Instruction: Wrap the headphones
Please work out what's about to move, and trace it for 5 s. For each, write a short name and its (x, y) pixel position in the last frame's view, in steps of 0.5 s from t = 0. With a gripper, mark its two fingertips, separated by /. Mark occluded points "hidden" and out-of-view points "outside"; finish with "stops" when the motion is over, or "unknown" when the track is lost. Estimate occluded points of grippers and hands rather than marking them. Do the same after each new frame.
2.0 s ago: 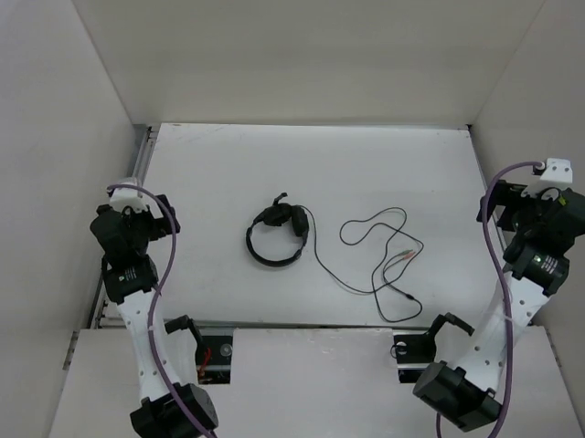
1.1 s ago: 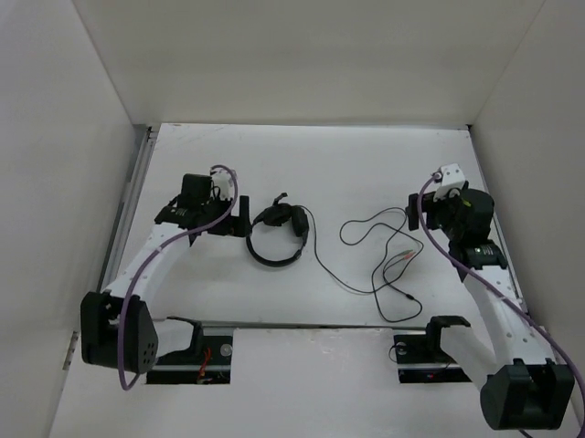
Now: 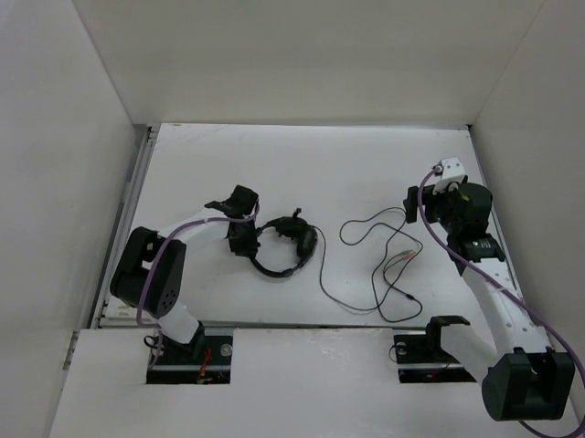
black headphones: (284, 243) (271, 160) (300, 105) (284, 85) (264, 69) (264, 78) (293, 137) (321, 183) (331, 192) (335, 203) (335, 209)
thin black headphone cable: (376, 265) (370, 243) (377, 234) (370, 225) (361, 219) (355, 217) (361, 217) (378, 208) (370, 201) (363, 202) (358, 203)
robot's left gripper: (249, 255)/(253, 254) (233, 159)/(236, 159) (253, 94)/(257, 95) (237, 85)/(241, 86) (204, 60)/(209, 60) (214, 72)/(219, 72) (247, 120)/(251, 121) (288, 158)/(292, 161) (301, 158)/(304, 162) (307, 167)/(310, 171) (309, 173)/(312, 177)
robot's right gripper: (404, 200)/(435, 192) (379, 170)/(410, 155) (328, 162)/(358, 140) (317, 168)/(343, 148) (324, 203)/(324, 203) (345, 180)/(345, 180) (337, 130)/(337, 130) (399, 56)/(399, 56) (381, 77)/(381, 77) (372, 69)/(372, 69) (362, 75)/(362, 75)

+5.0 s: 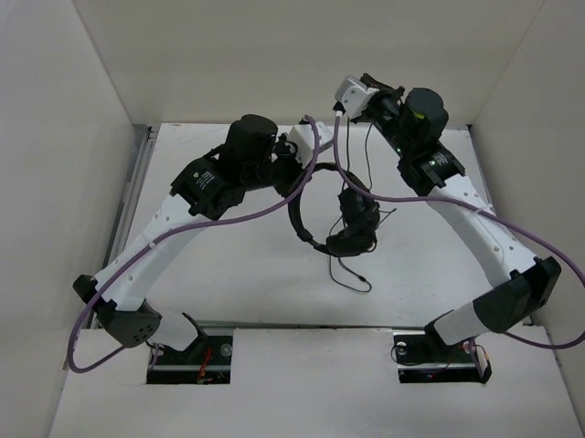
black headphones: (335, 209) (339, 209) (330, 180) (315, 140) (295, 86) (263, 54) (250, 49) (249, 52) (241, 50) (252, 80) (272, 124)
thin black headphone cable: (357, 203) (348, 206) (346, 215) (340, 223) (331, 210) (309, 203) (307, 201) (313, 201) (312, 201) (314, 212) (324, 221)
robot's left gripper: (309, 173)/(312, 177) (315, 174)/(318, 178) (298, 143)/(301, 146) (276, 113)/(280, 115) (250, 71)/(254, 72) (213, 54)/(218, 54) (198, 51)/(203, 51) (198, 53)/(203, 52) (195, 57)/(200, 56) (197, 72)/(202, 71) (221, 124)/(225, 125)
robot's right gripper: (362, 75)/(362, 75) (349, 88)/(349, 88) (350, 110)/(350, 110) (309, 169)/(309, 169) (296, 194)/(295, 192) (287, 232)/(284, 229) (290, 236)/(290, 236) (312, 212)/(312, 212) (317, 204)/(317, 204) (307, 201)/(307, 201) (304, 158)/(304, 158)

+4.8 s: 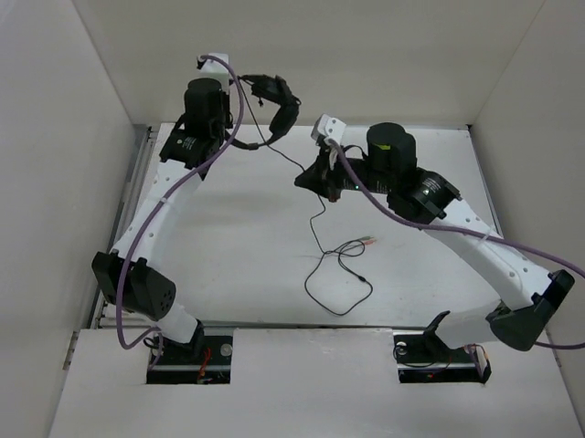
black headphones: (261, 110) (291, 146) (315, 170) (328, 178) (332, 189) (334, 163) (324, 125) (295, 86) (271, 63) (262, 73) (282, 120)
thin black headphone cable: (318, 223) (333, 219) (343, 216) (344, 210) (345, 208) (341, 202) (327, 193) (306, 178) (293, 169) (293, 171) (312, 172)
robot's left gripper: (212, 106)/(216, 106) (251, 146)/(254, 148) (284, 151)/(288, 154) (293, 157)/(297, 160) (302, 159)/(304, 162) (297, 128)/(300, 132) (288, 88)/(292, 91) (240, 51)/(245, 54) (209, 39)/(214, 40) (207, 57)/(212, 58) (235, 104)/(239, 106)
robot's right gripper: (295, 180)/(295, 180) (331, 106)/(331, 106) (348, 89)/(348, 89) (346, 85)/(347, 83) (352, 96)/(353, 94) (329, 136)/(330, 135) (290, 186)/(291, 185) (273, 230)/(273, 229) (270, 227)/(270, 227) (269, 207)/(269, 207) (317, 120)/(317, 120)

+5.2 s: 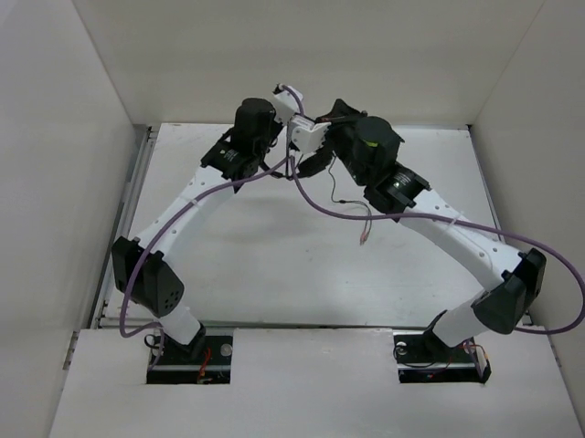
black headphones: (298, 148) (319, 163) (328, 171) (338, 178) (347, 171) (355, 136) (363, 102) (313, 56) (266, 32) (238, 29) (229, 31)
thin black headphone cable: (325, 172) (341, 170) (341, 173) (344, 174) (345, 170) (345, 153) (344, 137) (313, 116) (280, 106) (260, 106) (259, 110)
robot's left gripper: (258, 123)/(261, 125) (280, 140)/(283, 143) (293, 147)/(296, 150) (306, 149)/(309, 152) (320, 139)/(323, 144) (330, 115)/(333, 118) (330, 70)/(334, 73) (257, 17)/(262, 19) (191, 5)/(197, 6) (171, 13)/(177, 14) (168, 22)/(173, 23)
robot's right gripper: (338, 99)/(338, 99) (357, 77)/(357, 77) (363, 90)/(363, 89) (356, 87)/(356, 86) (350, 114)/(351, 113) (310, 138)/(311, 136) (281, 170)/(282, 168) (274, 203)/(275, 202) (275, 213)/(275, 213) (288, 172)/(288, 172) (281, 163)/(281, 163)

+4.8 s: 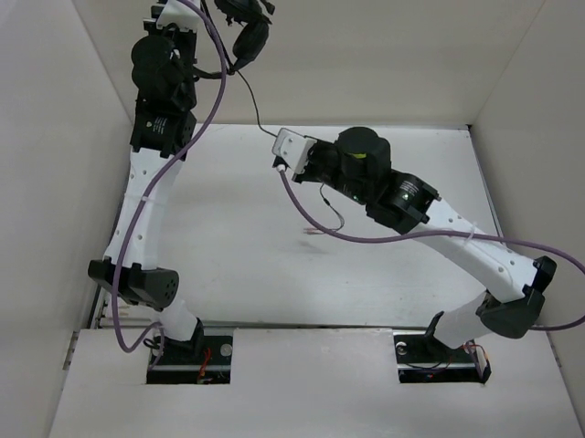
black headphones: (229, 29) (230, 34) (234, 48) (257, 90) (285, 136) (311, 167) (330, 178) (339, 176) (341, 173) (349, 155) (347, 120)
thin black headphone cable: (260, 106) (257, 117) (255, 127) (274, 137) (301, 147) (320, 159) (333, 166) (339, 167) (340, 167) (345, 154) (336, 135)
robot's left gripper: (164, 17)/(170, 18) (166, 25)/(171, 26) (167, 30)/(173, 30) (206, 74)/(211, 75) (244, 119)/(247, 122) (275, 135)/(278, 138) (300, 144)/(303, 147) (313, 135)/(316, 138) (311, 134)/(314, 138) (320, 115)/(323, 119) (323, 78)/(327, 82)
robot's right gripper: (294, 144)/(294, 144) (272, 180)/(272, 180) (266, 184)/(266, 184) (303, 116)/(303, 116) (342, 73)/(342, 73) (367, 63)/(367, 63) (360, 63)/(360, 63) (361, 81)/(361, 81) (368, 81)/(368, 81) (360, 98)/(360, 98) (298, 152)/(299, 151)

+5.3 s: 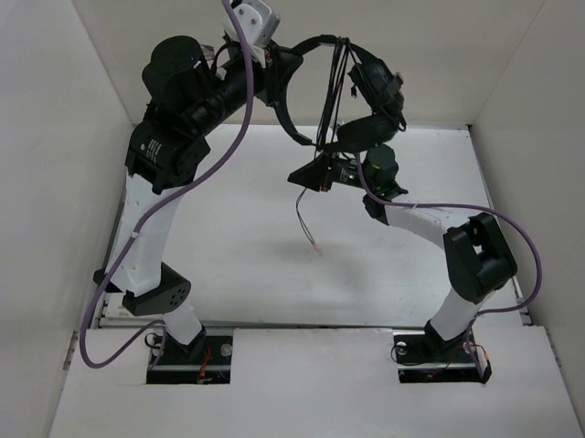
black headphones: (342, 95) (314, 48) (281, 34) (263, 38) (254, 37) (259, 63) (294, 123) (318, 163) (328, 170) (338, 176) (337, 176)
thin black headphone cable: (326, 124) (302, 73) (270, 67) (252, 66) (245, 62) (253, 79) (289, 127) (314, 161) (323, 167) (332, 172) (332, 172)
robot's left gripper: (297, 51)/(302, 55) (248, 9)/(254, 12) (220, 14)/(226, 16) (198, 21)/(204, 22) (198, 17)/(204, 18) (198, 35)/(204, 37) (258, 112)/(262, 115) (287, 134)/(291, 137) (314, 137)/(317, 141) (313, 136)/(316, 140) (309, 134)/(312, 138)
robot's right gripper: (287, 178)/(288, 176) (275, 198)/(275, 198) (262, 200)/(262, 200) (302, 156)/(302, 156) (302, 180)/(302, 180) (327, 111)/(327, 111) (359, 83)/(359, 83) (370, 87)/(370, 87) (353, 100)/(353, 100) (351, 123)/(351, 123) (358, 124)/(358, 124)

